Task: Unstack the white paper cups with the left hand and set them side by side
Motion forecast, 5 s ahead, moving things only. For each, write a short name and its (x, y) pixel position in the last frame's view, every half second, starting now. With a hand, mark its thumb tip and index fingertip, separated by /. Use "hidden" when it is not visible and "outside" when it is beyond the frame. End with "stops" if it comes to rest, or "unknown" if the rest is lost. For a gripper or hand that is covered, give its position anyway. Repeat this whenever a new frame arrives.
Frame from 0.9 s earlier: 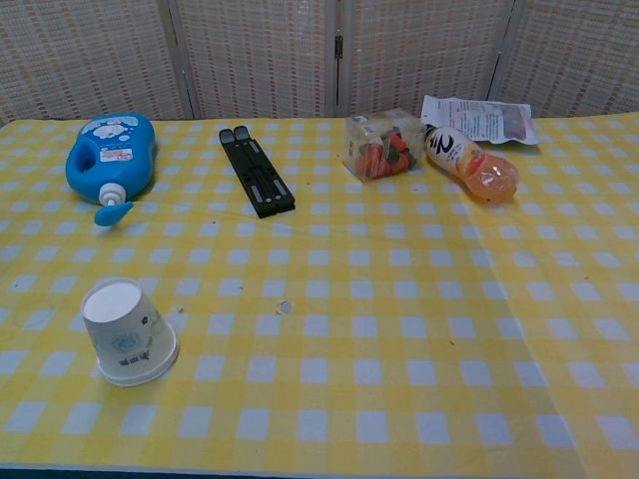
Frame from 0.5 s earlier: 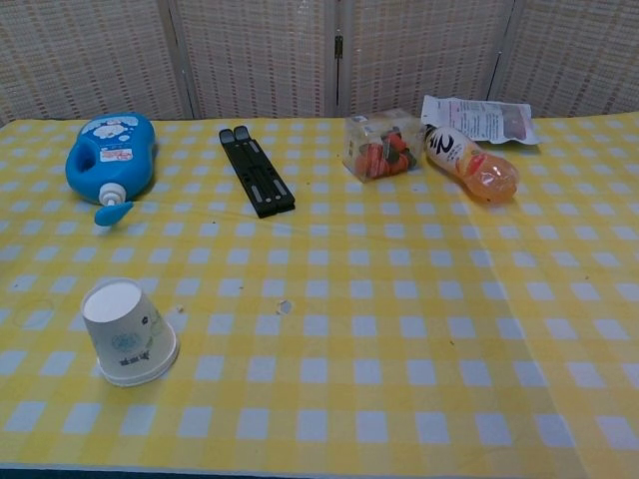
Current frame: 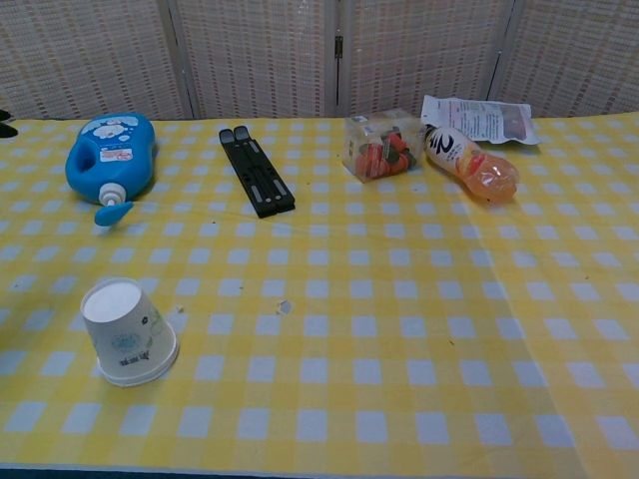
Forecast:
white paper cup with text: (128, 330) (128, 330) (128, 330) (128, 330) (129, 329) (131, 321) (137, 276) (136, 235) (108, 210) (65, 224) (65, 265)
white paper cup with blue flower: (130, 334) (130, 334) (130, 334) (130, 334) (131, 334) (133, 326) (152, 311) (164, 296) stops
left robot hand: (0, 220)/(17, 133) (63, 307)/(165, 226) (82, 323)/(174, 268) (84, 324)/(165, 278) (88, 321)/(158, 285) (90, 312)/(153, 280) (96, 267)/(155, 235) (95, 224)/(152, 192) (62, 197)/(122, 163) (19, 213)/(78, 178) (24, 257)/(78, 224)

